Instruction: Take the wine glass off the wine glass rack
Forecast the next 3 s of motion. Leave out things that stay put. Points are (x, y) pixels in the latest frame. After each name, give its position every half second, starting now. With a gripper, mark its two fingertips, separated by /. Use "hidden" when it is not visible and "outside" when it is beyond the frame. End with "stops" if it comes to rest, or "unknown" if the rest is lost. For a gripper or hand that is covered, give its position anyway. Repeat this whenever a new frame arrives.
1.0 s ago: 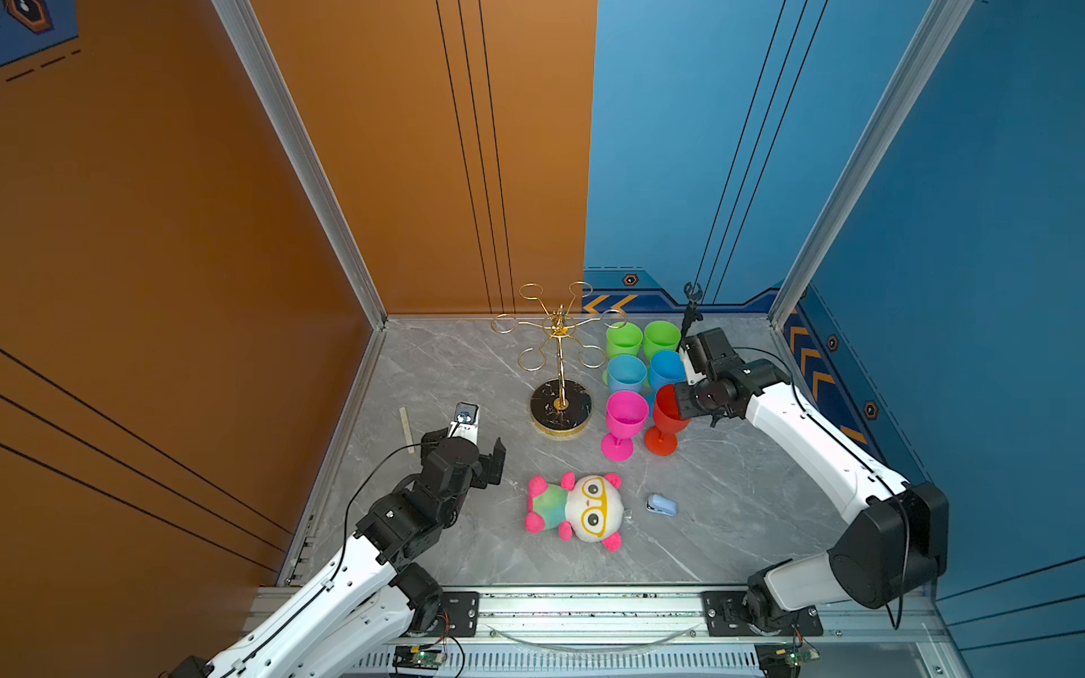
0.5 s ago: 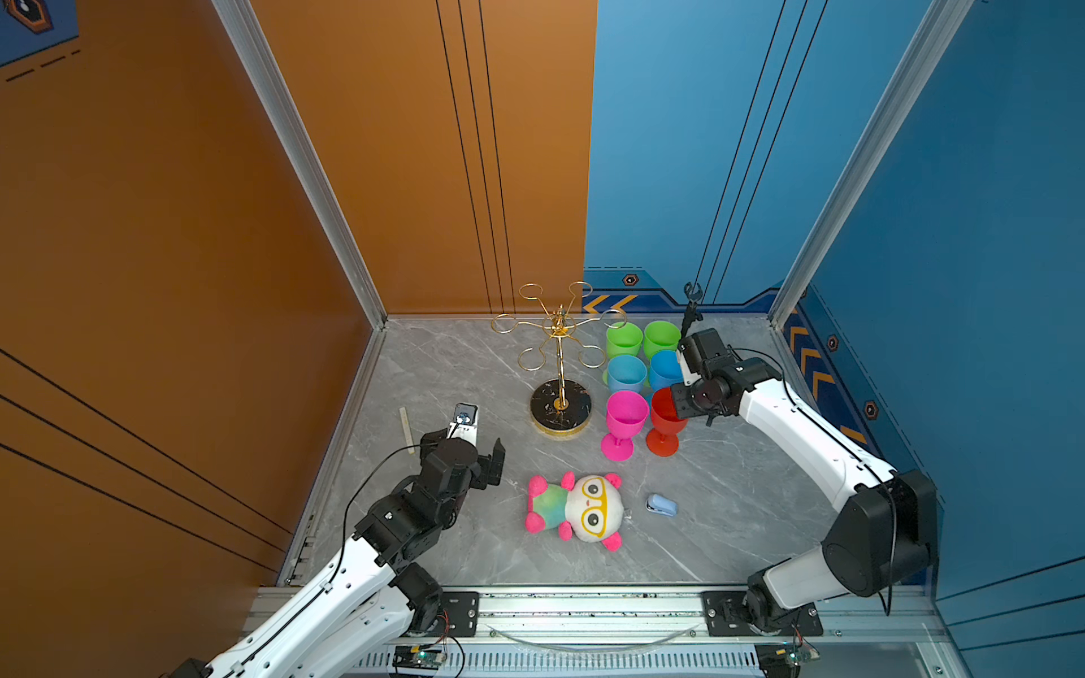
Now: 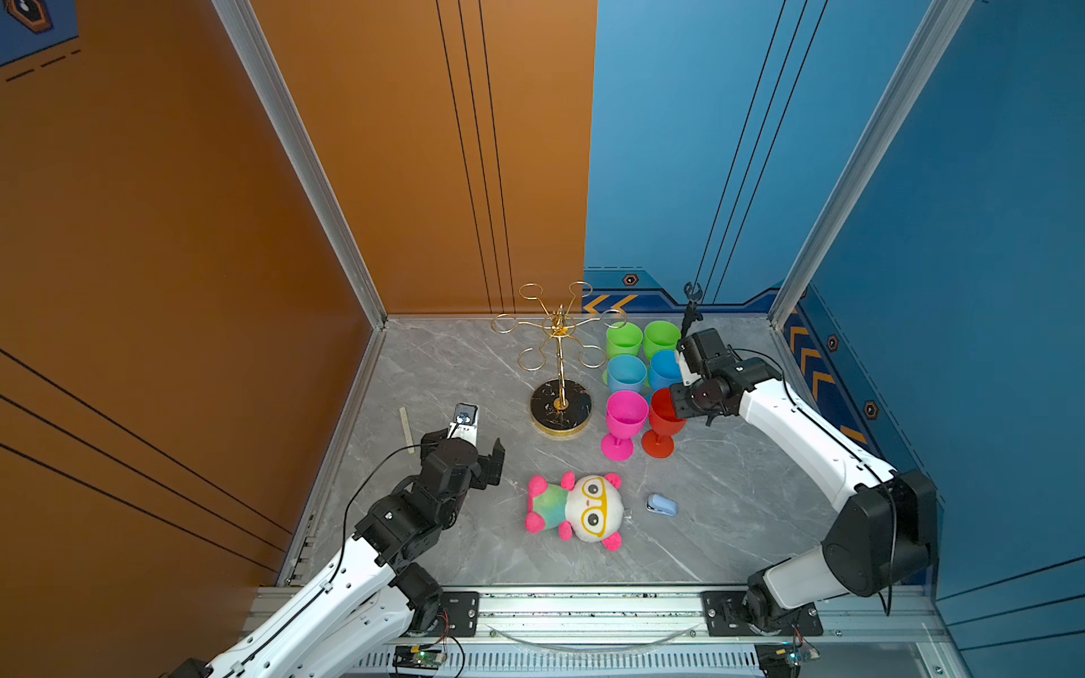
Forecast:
robot's left gripper: (448, 432)/(496, 441) (438, 429)/(486, 434) (416, 417)/(462, 412) (424, 421)/(466, 419) (427, 411)/(467, 410) (422, 410)/(463, 408) unknown
robot's right gripper: (680, 404)/(690, 402) (684, 388)/(720, 385) (720, 380)/(767, 388) (720, 402)/(763, 413) (708, 401)/(750, 408) (709, 403)/(751, 410) unknown

